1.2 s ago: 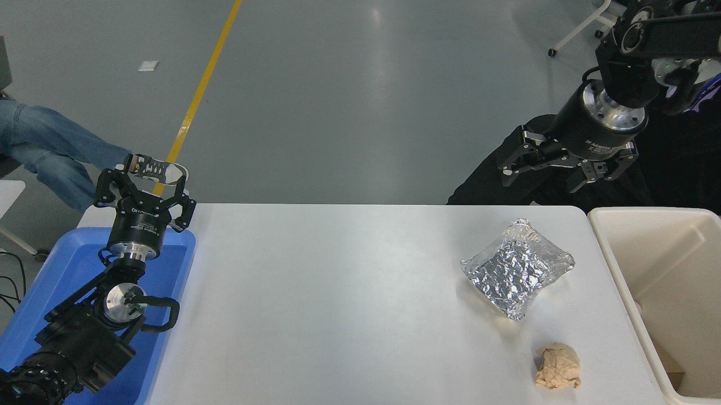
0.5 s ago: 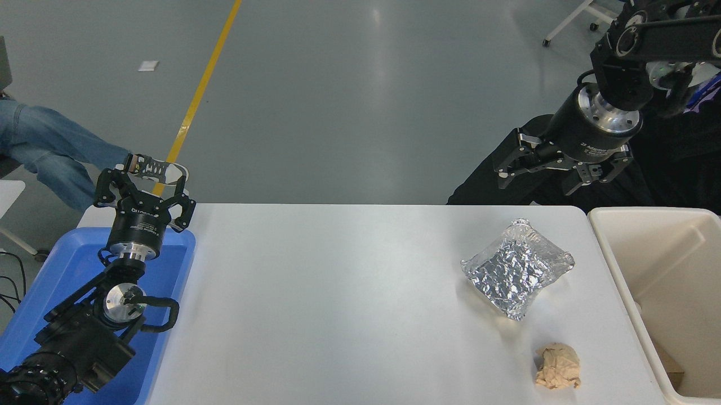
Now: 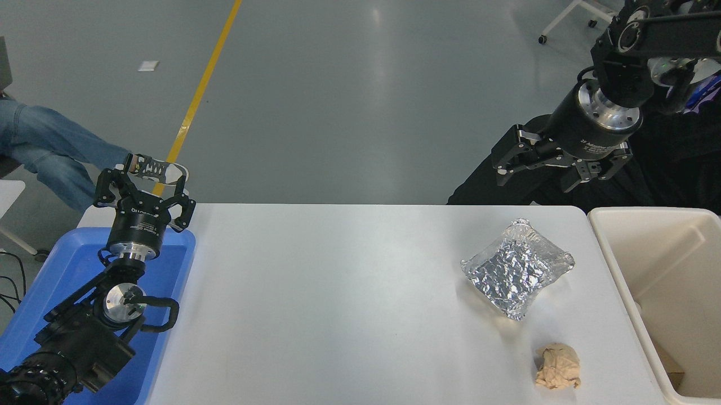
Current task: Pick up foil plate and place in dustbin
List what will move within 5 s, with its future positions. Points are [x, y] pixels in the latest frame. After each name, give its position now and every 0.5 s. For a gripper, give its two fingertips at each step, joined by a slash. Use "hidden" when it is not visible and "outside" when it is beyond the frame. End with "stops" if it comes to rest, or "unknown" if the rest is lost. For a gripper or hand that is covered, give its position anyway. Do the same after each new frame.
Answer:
silver foil plate: [518, 269] [518, 269] [518, 269] [518, 269] [518, 269] [518, 269] [518, 269] [519, 272] [514, 273] [531, 252] [550, 204]
robot's right gripper: [505, 178]/[564, 184] [505, 177]/[565, 184] [504, 184]/[562, 192] [495, 230]/[548, 242] [520, 237]/[565, 254] [545, 271]/[584, 293] [541, 279]/[568, 298] [543, 290]/[543, 290] [538, 290]/[538, 290] [563, 265]/[563, 265] [579, 211]/[579, 211]

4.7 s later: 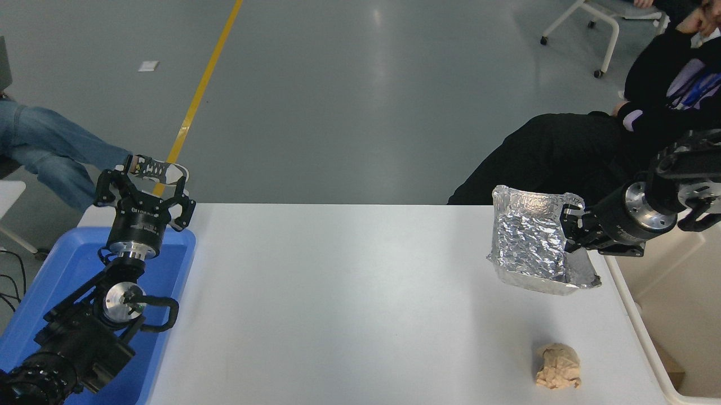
silver foil plate: [540, 242] [556, 191] [580, 179] [636, 185] [679, 221] [696, 256] [695, 286] hidden hidden hidden hidden
robot's right gripper: [571, 246]/[571, 246] [587, 189]/[587, 189] [610, 178]/[610, 178] [681, 204]/[681, 204] [717, 243]/[717, 243] outside outside outside [712, 237]/outside [633, 207]/[679, 243] [553, 204]/[611, 227]

